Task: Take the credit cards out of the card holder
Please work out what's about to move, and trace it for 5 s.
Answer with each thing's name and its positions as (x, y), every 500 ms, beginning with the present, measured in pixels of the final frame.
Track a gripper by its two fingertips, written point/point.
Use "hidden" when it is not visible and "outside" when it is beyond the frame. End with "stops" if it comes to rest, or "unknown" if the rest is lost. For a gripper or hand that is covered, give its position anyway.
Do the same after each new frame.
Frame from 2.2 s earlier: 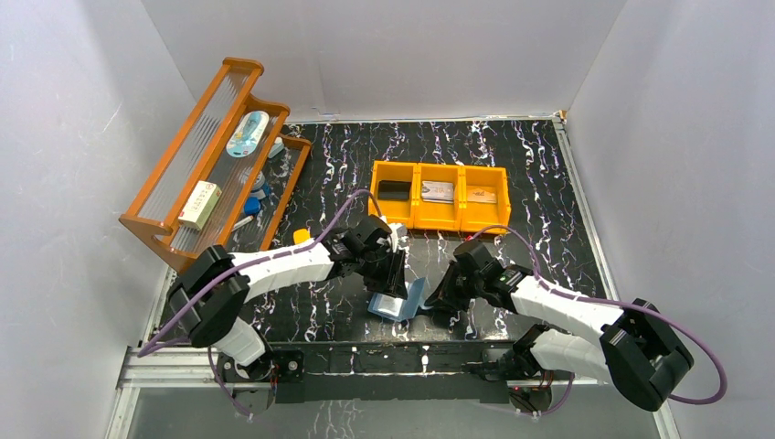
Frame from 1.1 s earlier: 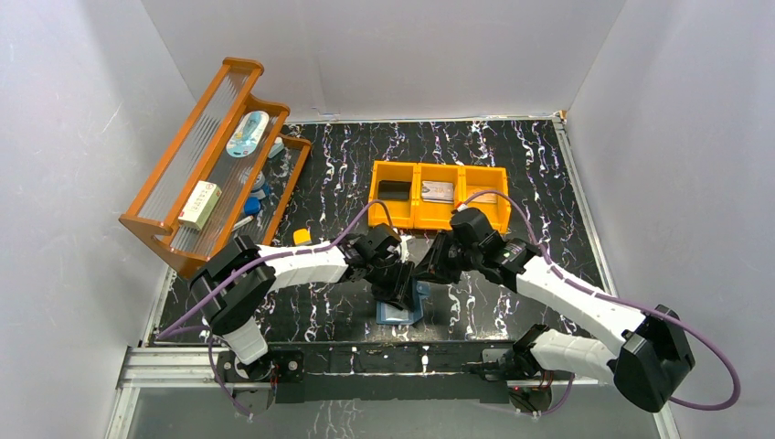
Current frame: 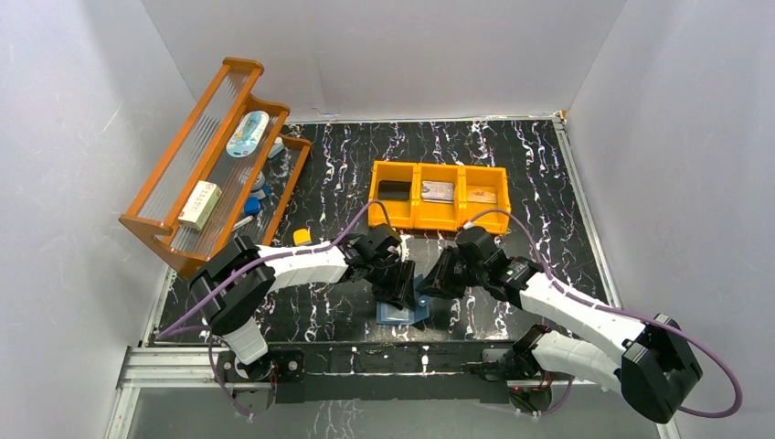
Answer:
left gripper: (401, 306)/(413, 307) (397, 304)/(409, 305) (385, 303)/(396, 303) (376, 304)/(386, 302) (379, 301)/(390, 300) (382, 298)/(393, 297) (384, 297)/(395, 296) (385, 296)/(395, 295) (387, 295)/(396, 295) (392, 296)/(403, 295) (400, 294)/(413, 293)
right gripper: (418, 289)/(425, 295) (420, 298)/(427, 304) (414, 302)/(422, 308) (402, 301)/(414, 307) (399, 302)/(411, 310) (395, 304)/(409, 313) (393, 304)/(409, 314) (393, 304)/(409, 315) (392, 304)/(410, 315) (406, 303)/(417, 315) (414, 296)/(425, 306)

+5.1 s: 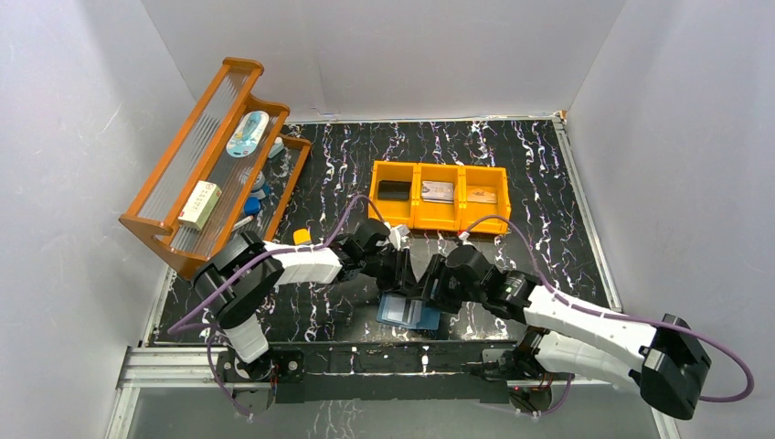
left gripper: (401, 293)/(414, 292) (407, 303)/(420, 304) (402, 300)/(414, 301) (392, 293)/(402, 294) (384, 298)/(395, 300) (381, 306)/(393, 307) (380, 308)/(392, 309) (383, 303)/(394, 304) (389, 301)/(401, 302) stops

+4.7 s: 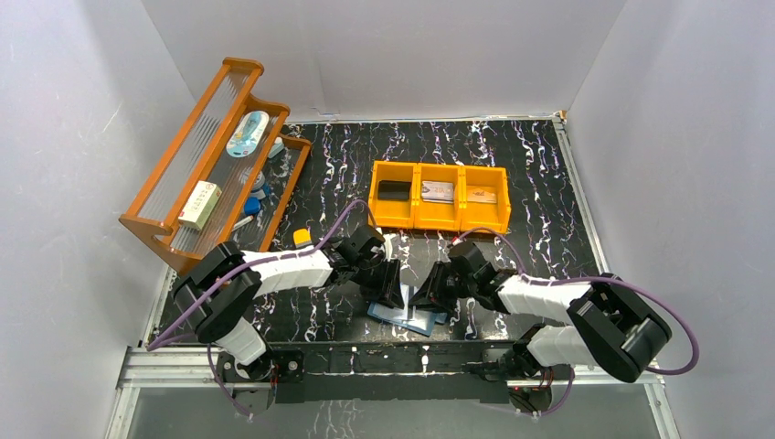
grey card with black stripe: (401, 303) (401, 302) (401, 301) (403, 301) (402, 298) (405, 303) (405, 303) (405, 302) (412, 287) (428, 250) (442, 195)
left gripper: (391, 306)/(403, 307) (391, 307)/(403, 308) (388, 307)/(400, 308) (385, 307)/(396, 308) (381, 302)/(392, 304) (384, 302)/(394, 304) (385, 303)/(394, 306) (384, 305)/(394, 308) (375, 299)/(386, 301) (353, 279)/(365, 275) (322, 266)/(332, 256)
right gripper: (411, 302)/(418, 307) (409, 302)/(417, 306) (410, 298)/(416, 303) (411, 295)/(416, 300) (410, 289)/(415, 294) (411, 297)/(417, 302) (410, 298)/(416, 303) (409, 297)/(415, 302) (415, 282)/(421, 287) (431, 247)/(436, 252) (442, 197)/(448, 205)

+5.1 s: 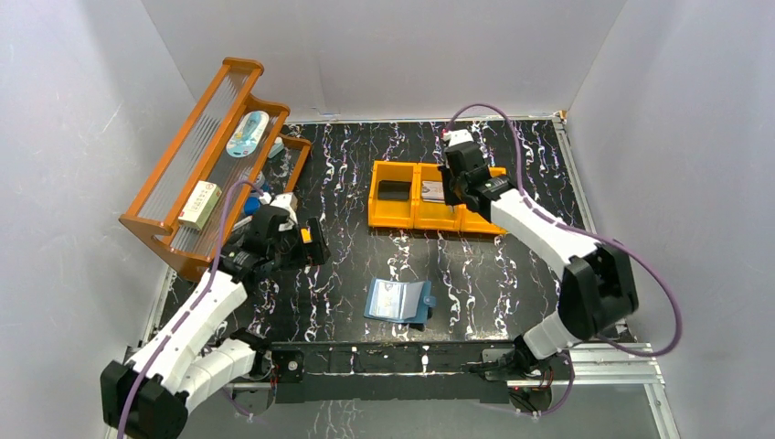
yellow three-compartment bin: (438, 198) (438, 198) (438, 198) (438, 198) (438, 198) (438, 198) (438, 198) (438, 199) (431, 211) stops
right gripper: (443, 190)/(449, 199) (429, 185)/(436, 192) (425, 188)/(432, 194) (424, 190)/(431, 196) (424, 194)/(431, 199) (421, 200)/(437, 202) (412, 207)/(434, 211) (401, 214)/(424, 219) (386, 229)/(409, 233) (388, 233)/(410, 237) (389, 248)/(411, 253)

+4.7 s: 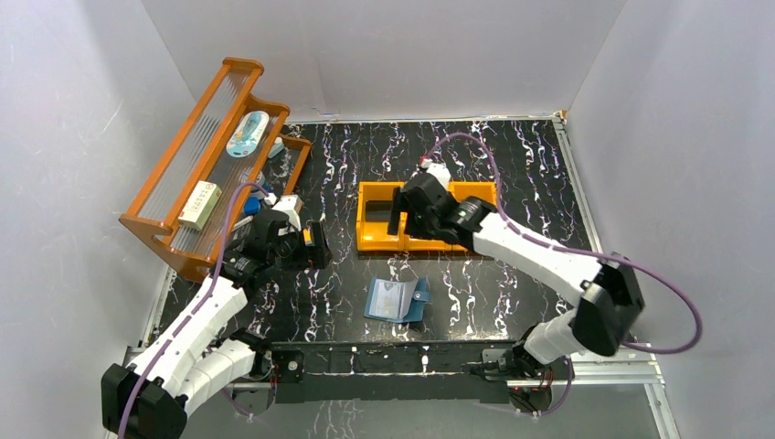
left gripper: (321, 268)/(331, 256) (321, 268)/(331, 256) (321, 268)/(331, 256) (324, 270)/(336, 259) (345, 287)/(361, 282) (368, 298)/(383, 298) (378, 300)/(392, 301) (383, 301)/(395, 303) (387, 299)/(400, 302) stops
right gripper: (391, 233)/(413, 238) (387, 261)/(409, 266) (384, 288)/(405, 294) (393, 300)/(412, 307) (404, 303)/(417, 310) stops

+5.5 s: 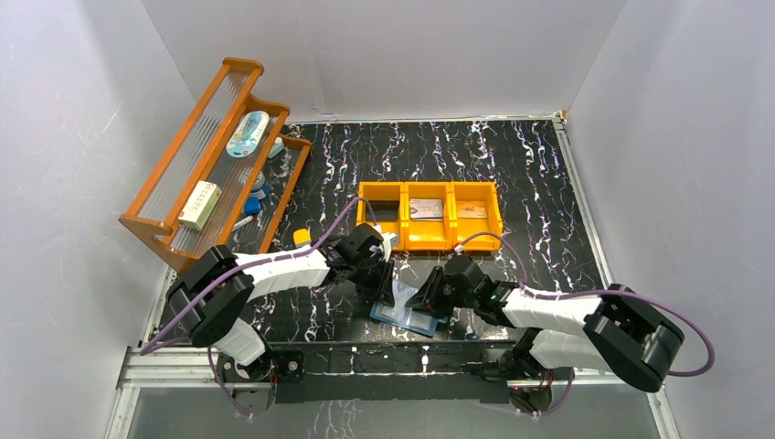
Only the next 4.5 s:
left gripper: (383, 302)/(394, 304) (388, 301)/(400, 304) (399, 303)/(414, 306) (411, 308)/(427, 312) (397, 303)/(411, 304) (373, 291)/(386, 288) (370, 286)/(384, 283) (395, 295)/(410, 299) (399, 309)/(413, 313) (398, 310)/(412, 314)
right gripper: (407, 302)/(417, 309) (421, 295)/(431, 303) (434, 295)/(443, 303) (436, 293)/(445, 303) (427, 290)/(437, 299) (418, 290)/(429, 298) (422, 300)/(433, 309) (425, 307)/(435, 315) stops

